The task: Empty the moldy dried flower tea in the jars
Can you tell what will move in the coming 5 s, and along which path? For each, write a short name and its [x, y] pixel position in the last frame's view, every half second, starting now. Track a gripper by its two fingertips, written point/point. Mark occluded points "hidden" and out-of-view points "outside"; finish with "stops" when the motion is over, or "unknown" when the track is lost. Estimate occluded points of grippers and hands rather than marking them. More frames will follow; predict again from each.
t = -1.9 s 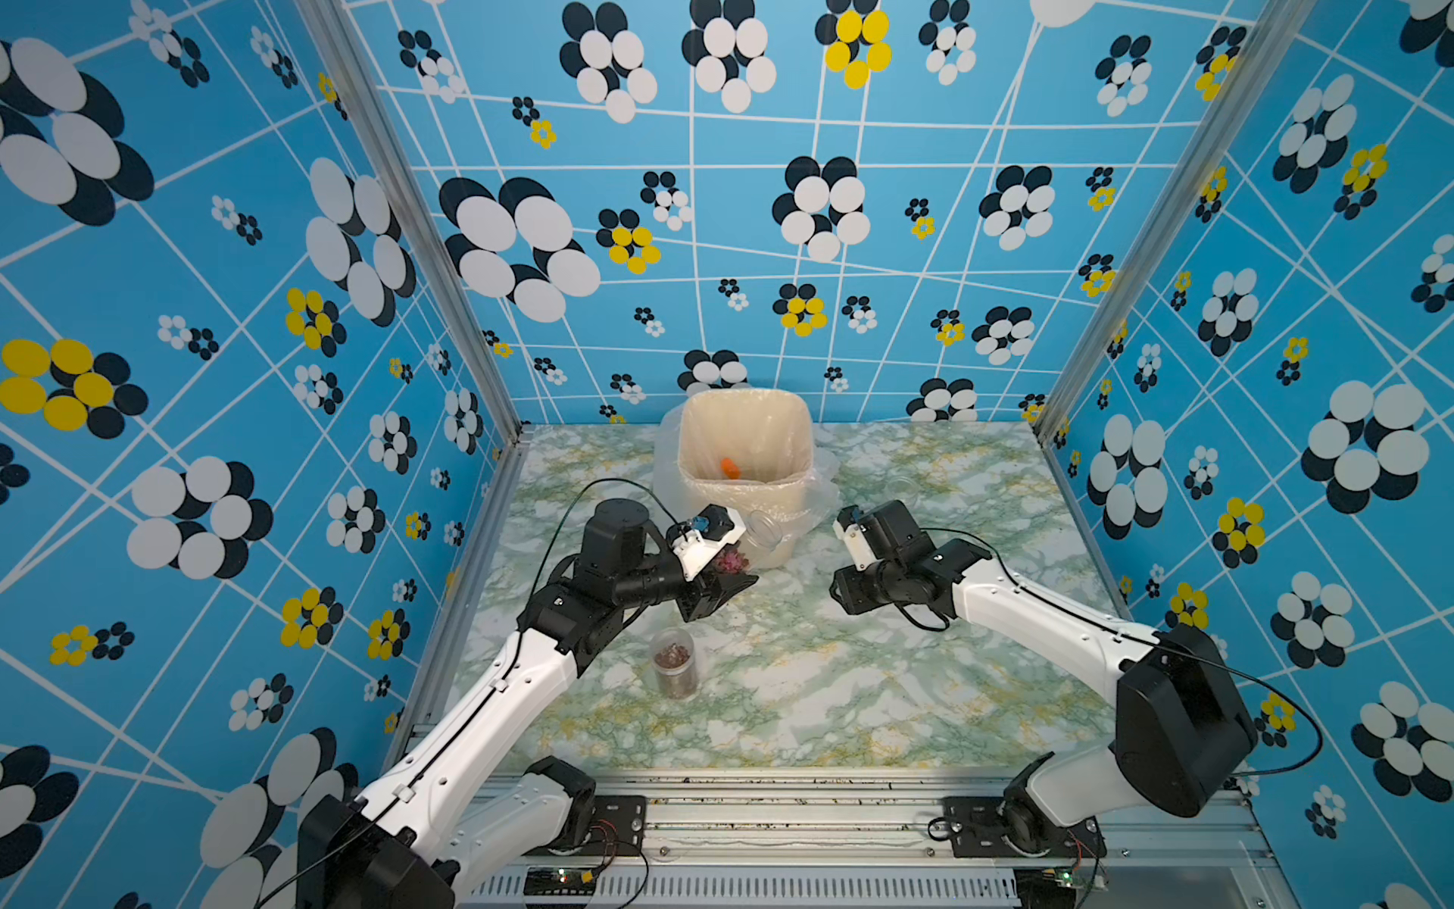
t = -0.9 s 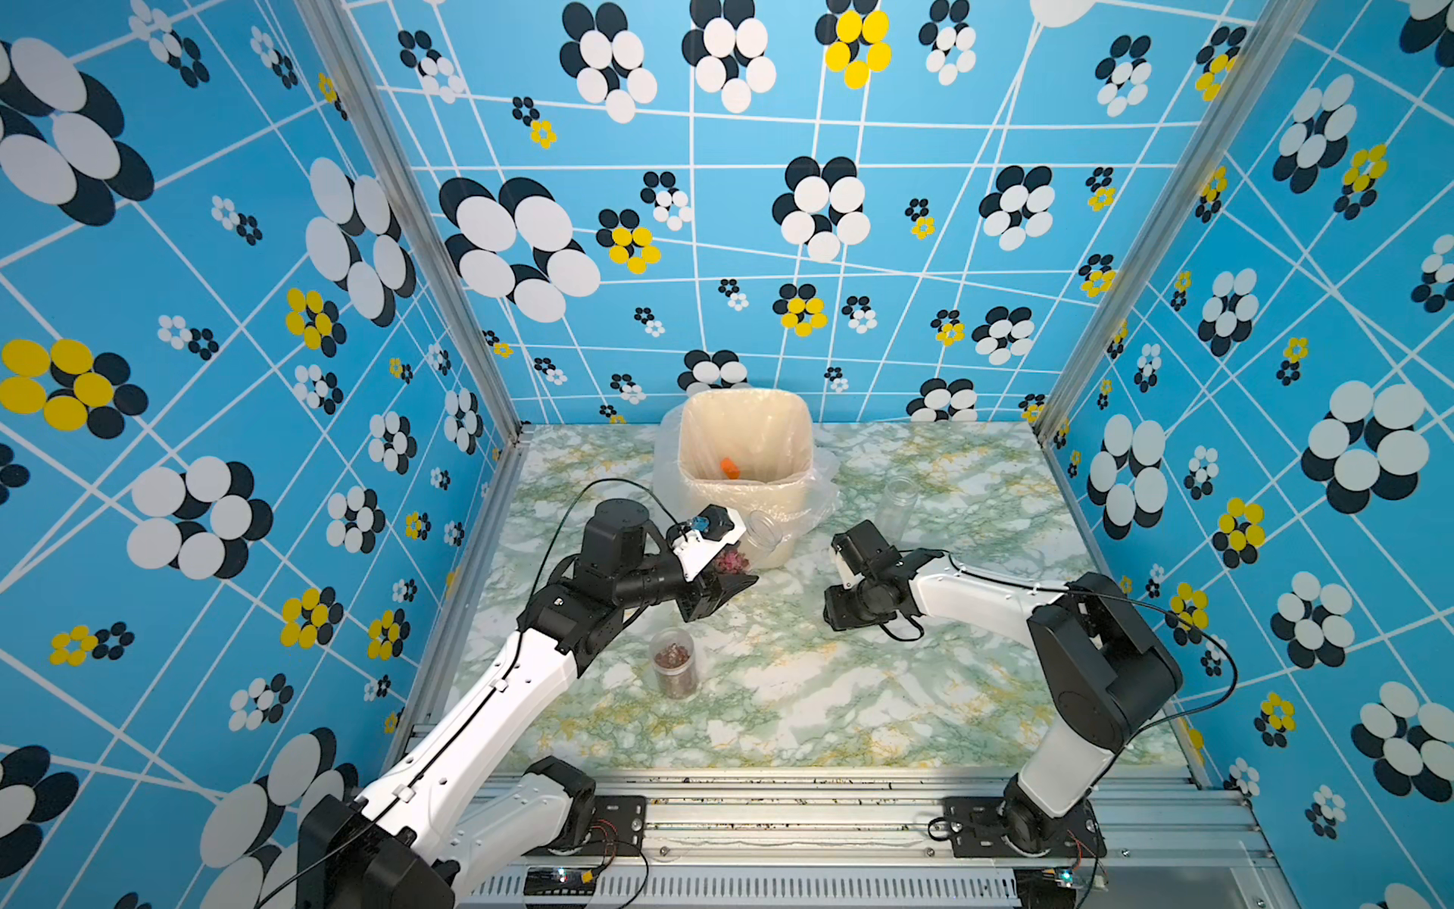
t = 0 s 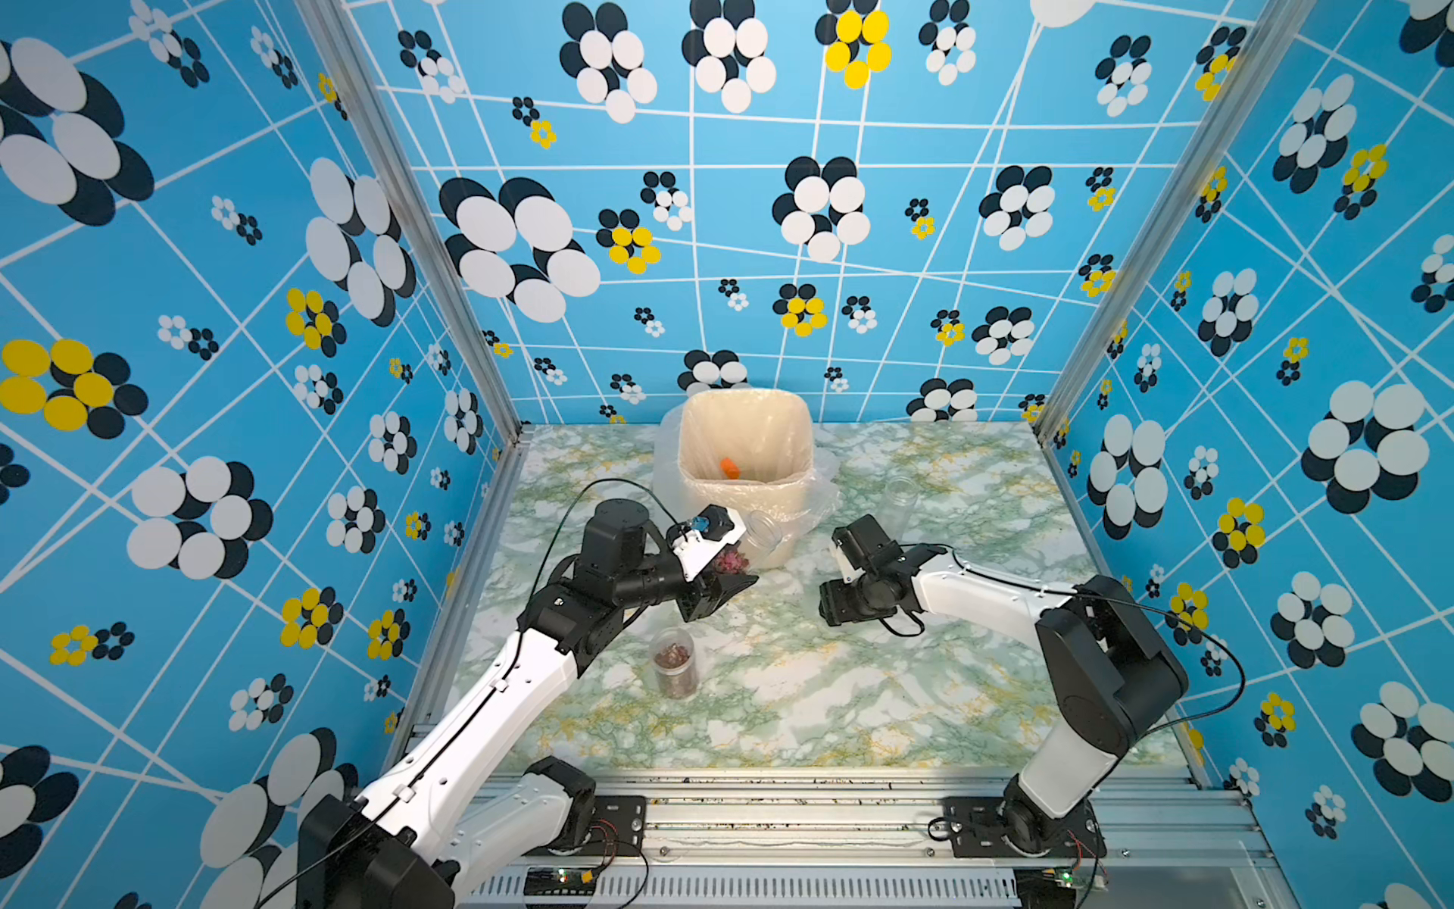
clear jar with red flower tea: [725, 559] [725, 559] [725, 557] [716, 539] [695, 511] [677, 489] hidden hidden hidden [700, 430] [702, 427]
robot's left gripper: [742, 545]/[757, 576] [742, 544]/[757, 576] [741, 544]/[756, 575] [729, 524]/[747, 556] [701, 492]/[724, 523] [661, 455]/[685, 485] [653, 422]/[667, 454] [666, 399]/[669, 432] [671, 394]/[667, 425] [674, 386]/[666, 414] [678, 386]/[667, 412]
robot's right gripper: [821, 611]/[854, 606] [831, 612]/[867, 606] [831, 613]/[867, 607] [833, 556]/[875, 551] [847, 542]/[900, 534] [849, 537]/[902, 530] [848, 539]/[900, 532] [848, 543]/[901, 536] [849, 549]/[901, 541] [840, 547]/[891, 540] [837, 539]/[885, 537]

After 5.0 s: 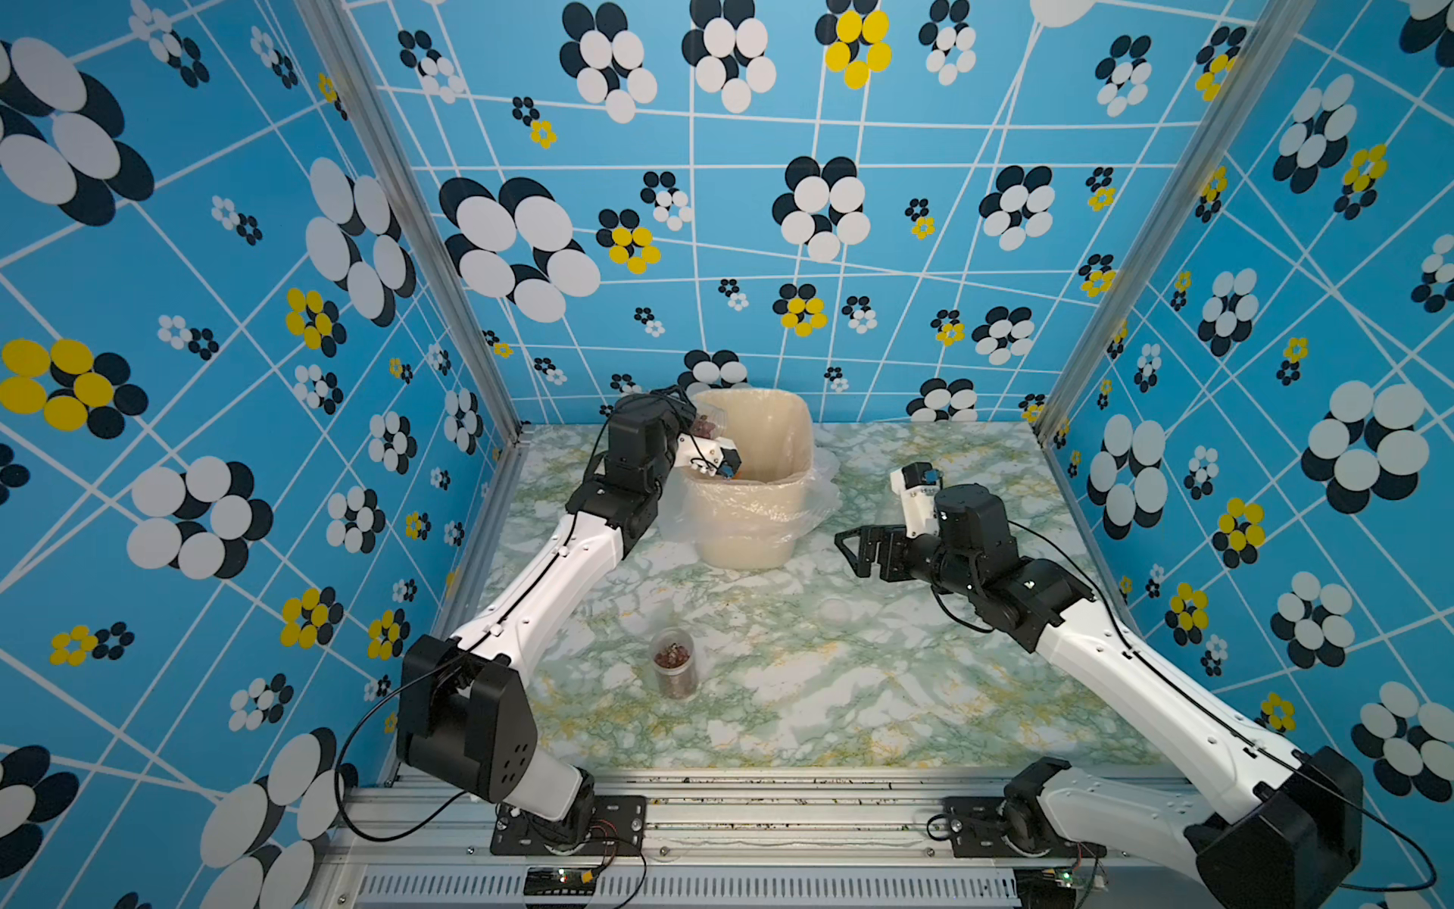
robot's left gripper: [678, 386]/[667, 412] [683, 376]/[670, 397] [686, 380]/[674, 401] [677, 388]/[678, 419] [686, 404]/[691, 437] [691, 404]/[696, 437] [694, 404]/[700, 437] [695, 406]/[702, 439] [697, 401]/[707, 440] [677, 388]/[700, 439] [630, 373]/[685, 407]
robot's right gripper: [837, 539]/[885, 537] [828, 522]/[870, 528] [811, 490]/[838, 507] [790, 444]/[806, 468] [762, 408]/[769, 431] [727, 404]/[732, 423] [711, 412]/[714, 421] [712, 416]/[713, 419] [718, 416]/[719, 419] [729, 410]/[729, 413] [740, 401]/[740, 404]

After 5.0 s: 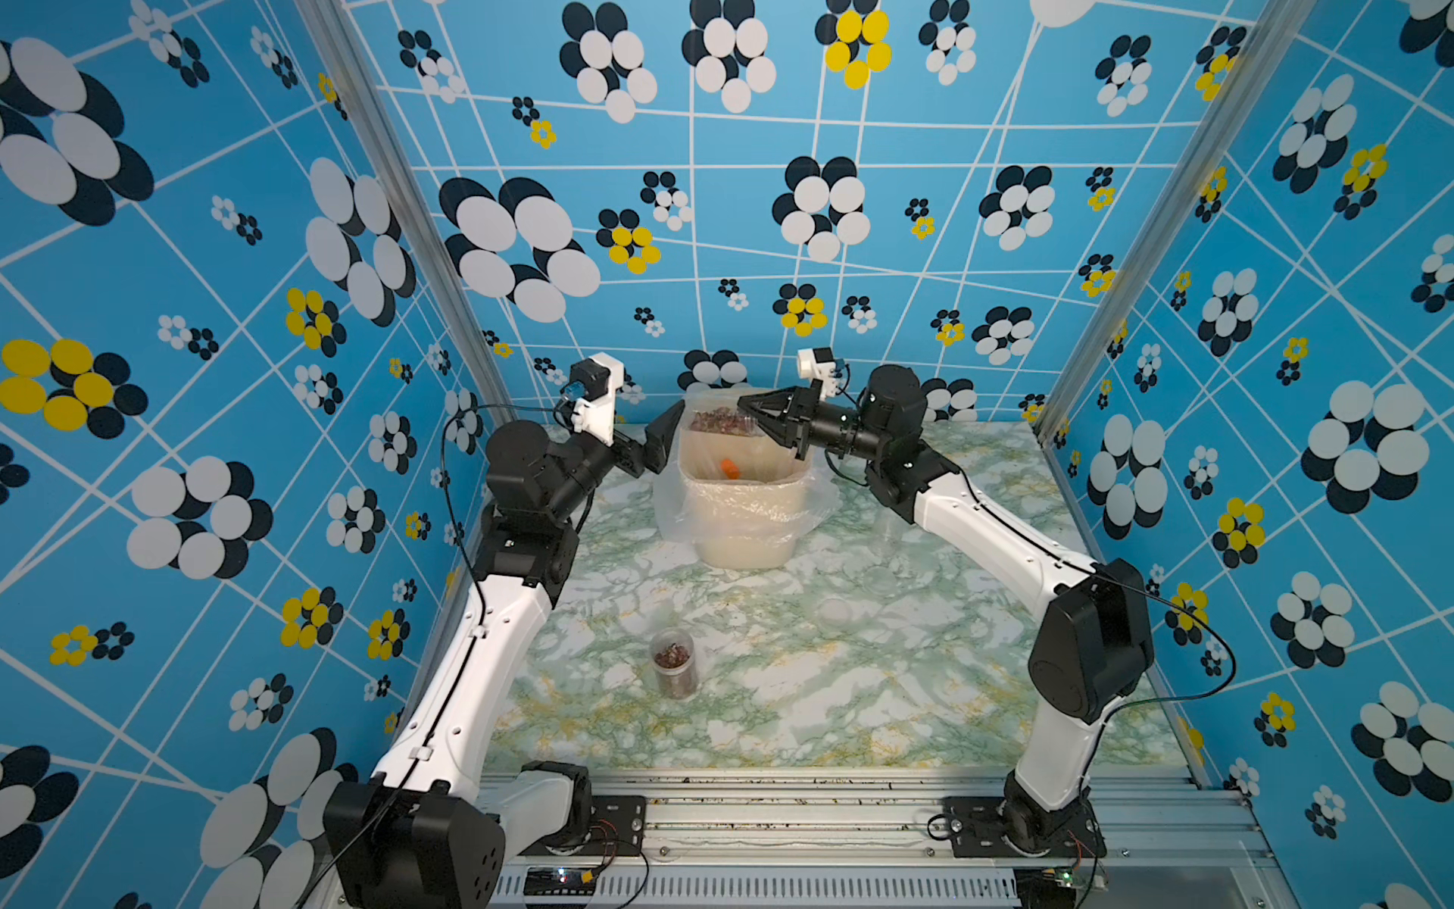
robot's left gripper: [630, 373]/[685, 407] [638, 412]/[664, 389] [661, 428]/[671, 389] [671, 412]/[672, 377] [680, 399]/[678, 373] [678, 397]/[677, 371] [669, 395]/[675, 370] [673, 396]/[684, 375] [674, 402]/[691, 382] [676, 392]/[698, 377] [689, 380]/[720, 375]
robot's right gripper: [740, 401]/[740, 404] [741, 390]/[740, 393] [724, 397]/[724, 399] [714, 401]/[713, 404] [712, 399]/[712, 401] [727, 393]/[726, 406] [768, 392]/[768, 409] [782, 415]/[787, 430] [790, 441]/[803, 458] [798, 467]/[822, 484] [800, 473]/[825, 490]

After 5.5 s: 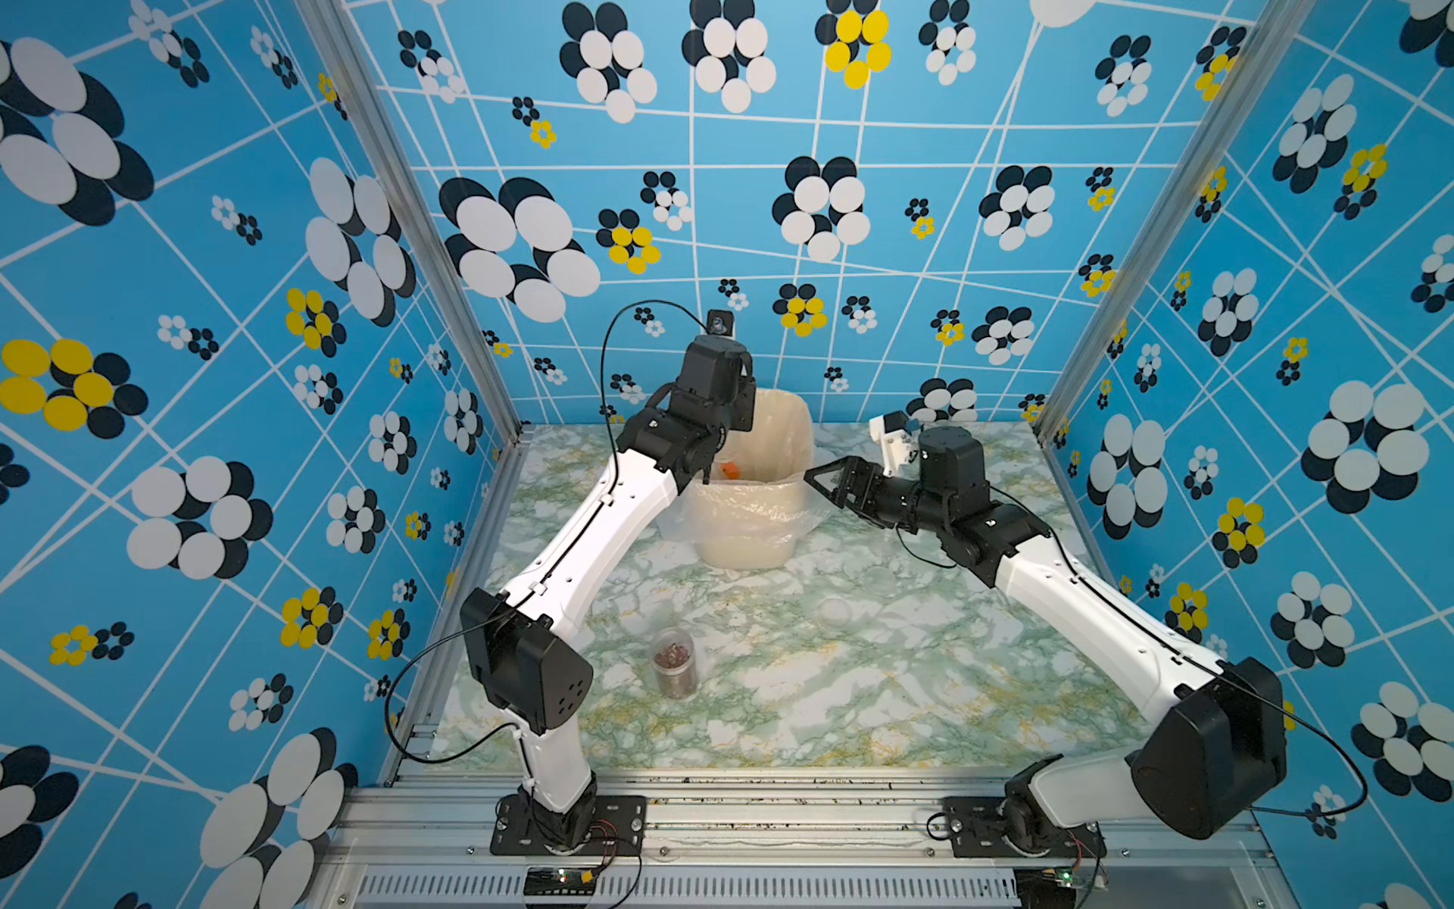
robot's left gripper: [707, 379]/[739, 382] [715, 390]/[745, 387] [704, 389]/[735, 385] [708, 389]/[739, 386] [701, 387]/[733, 384] [696, 397]/[727, 391] [691, 397]/[718, 385] [690, 387]/[711, 368] [710, 397]/[721, 372] [722, 395]/[730, 369] [726, 396]/[733, 370]
robot's right gripper: [806, 476]/[834, 492] [809, 480]/[838, 496] [809, 480]/[838, 496] [811, 485]/[841, 500] [819, 494]/[851, 509] [836, 505]/[868, 519] [824, 476]/[855, 489] [806, 448]/[831, 464] [791, 413]/[798, 441] [784, 408]/[788, 437] [765, 404]/[768, 430]

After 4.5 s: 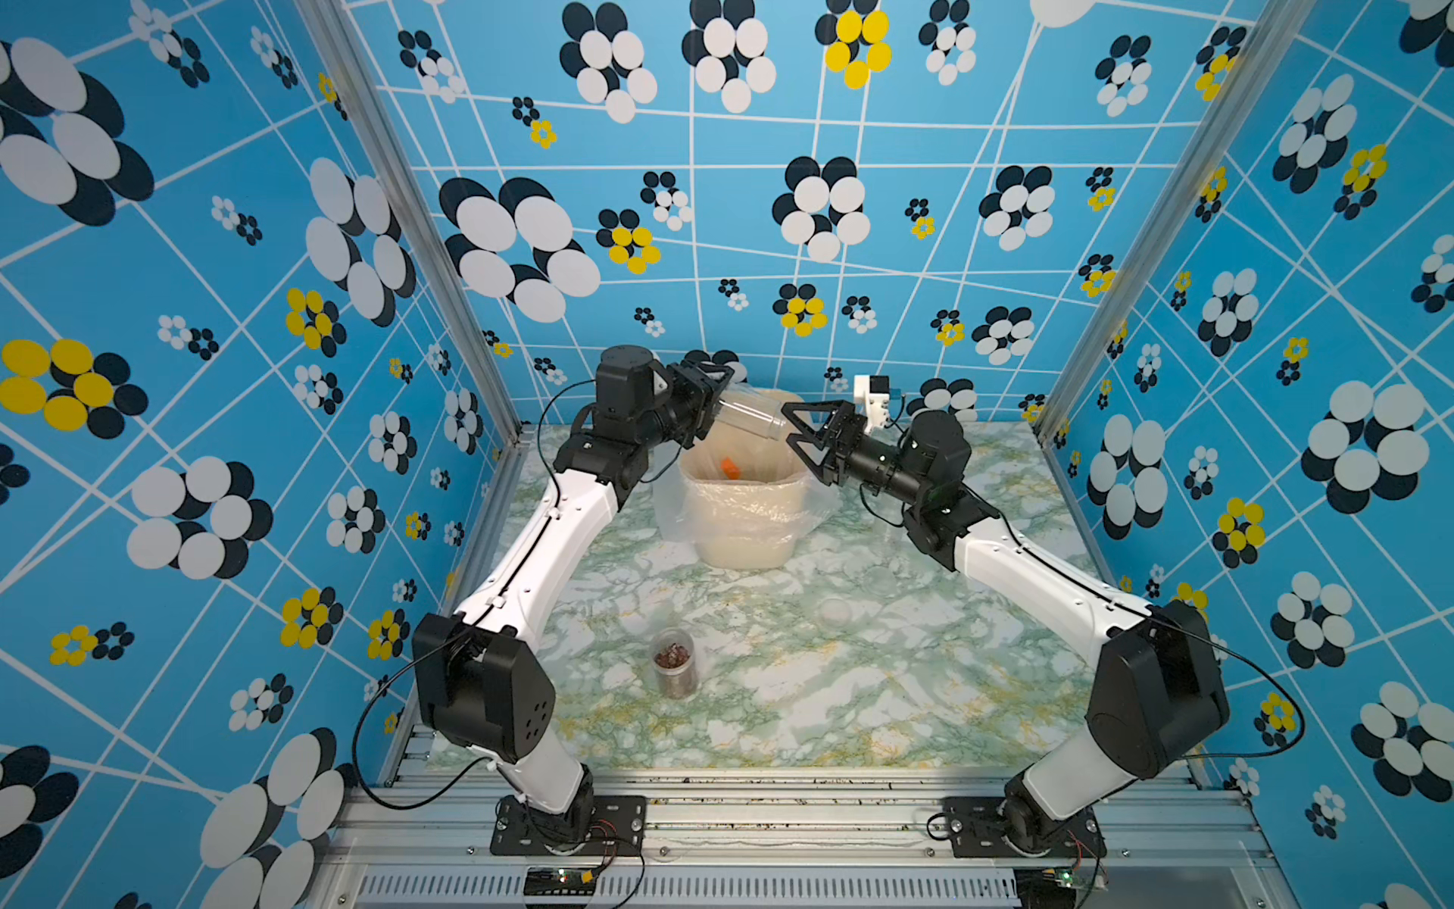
clear jar with red flower tea: [752, 414] [752, 415] [752, 415] [752, 416] [753, 419] [768, 432] [827, 480] [872, 524] [859, 546] [848, 547] [843, 545]
robot's left gripper: [722, 395]/[730, 369] [726, 396]/[733, 370] [728, 396]/[735, 370] [730, 399]/[737, 373] [729, 400]/[738, 370] [701, 393]/[731, 356] [635, 420]/[693, 415] [626, 490]/[685, 498] [632, 510]/[689, 522] stops
robot's right gripper: [784, 408]/[788, 437] [765, 404]/[768, 430] [761, 402]/[765, 426] [759, 404]/[762, 422] [758, 403]/[761, 421] [781, 414]/[786, 430] [835, 457]/[855, 464] [860, 524]/[889, 524] [852, 553]/[882, 553] [844, 563]/[874, 561] [837, 561]/[866, 559]

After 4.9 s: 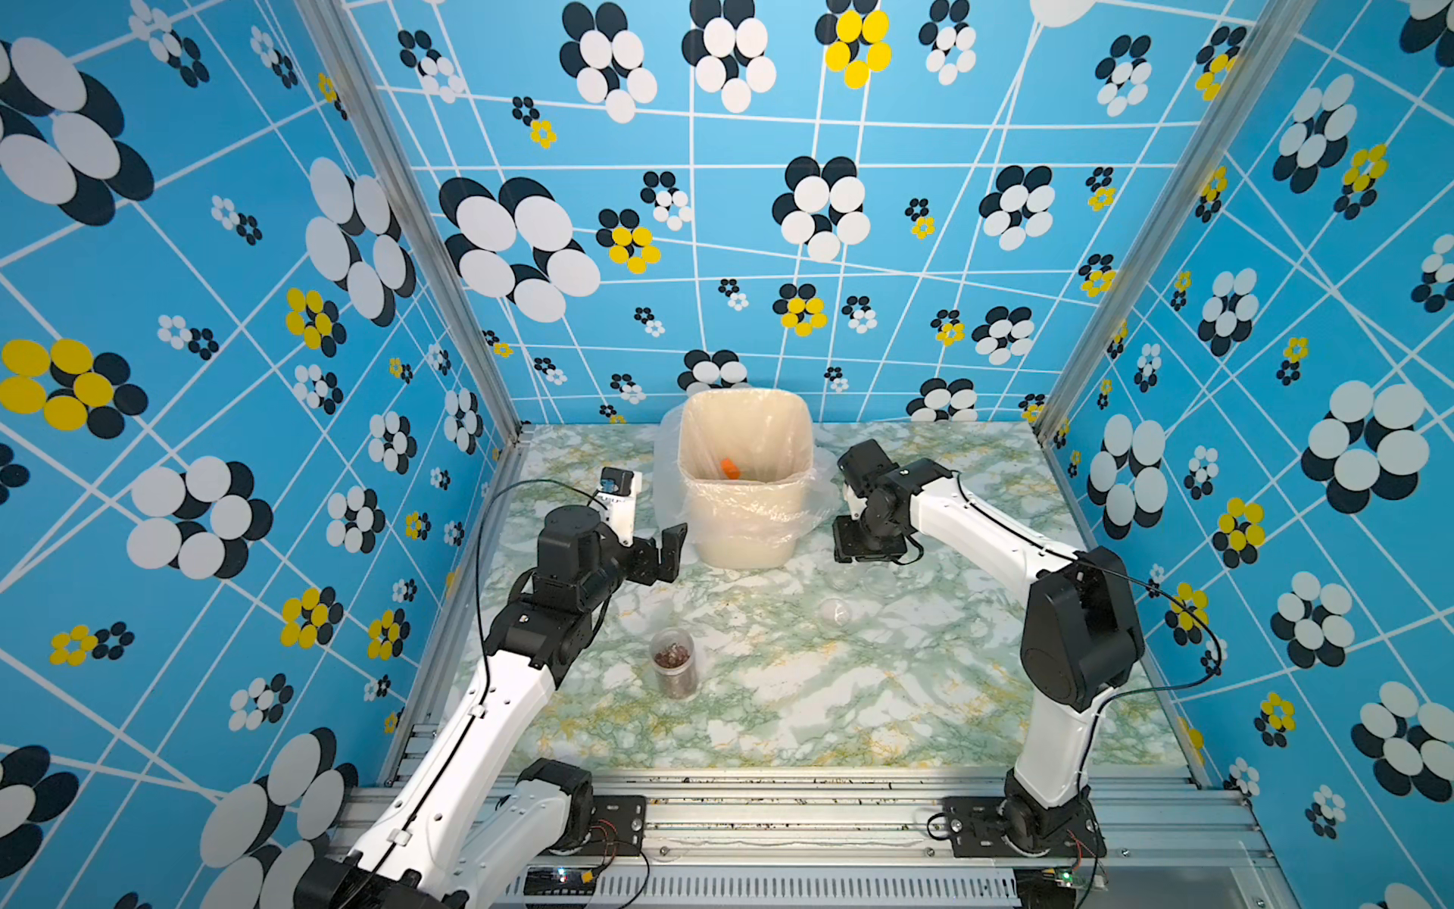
clear jar with brown flower tea: [675, 664] [675, 664] [675, 664] [675, 664] [675, 664] [675, 664] [675, 664] [673, 665] [698, 643] [731, 614] [770, 584]
robot's left gripper: [629, 511]/[686, 525] [629, 510]/[686, 525] [629, 510]/[686, 525] [627, 509]/[684, 525] [621, 509]/[680, 525] [604, 543]/[660, 546] [591, 547]/[648, 547] [590, 554]/[647, 553] [587, 555]/[644, 553] [598, 545]/[653, 551] [707, 551]/[752, 587]
robot's right gripper: [837, 558]/[867, 556] [835, 556]/[863, 554] [827, 553]/[869, 551] [836, 537]/[885, 537] [841, 545]/[890, 542] [735, 583]/[770, 554] [677, 662]/[695, 614] [660, 676]/[672, 634] [656, 672]/[668, 633] [693, 642]/[712, 604] [774, 574]/[801, 552]

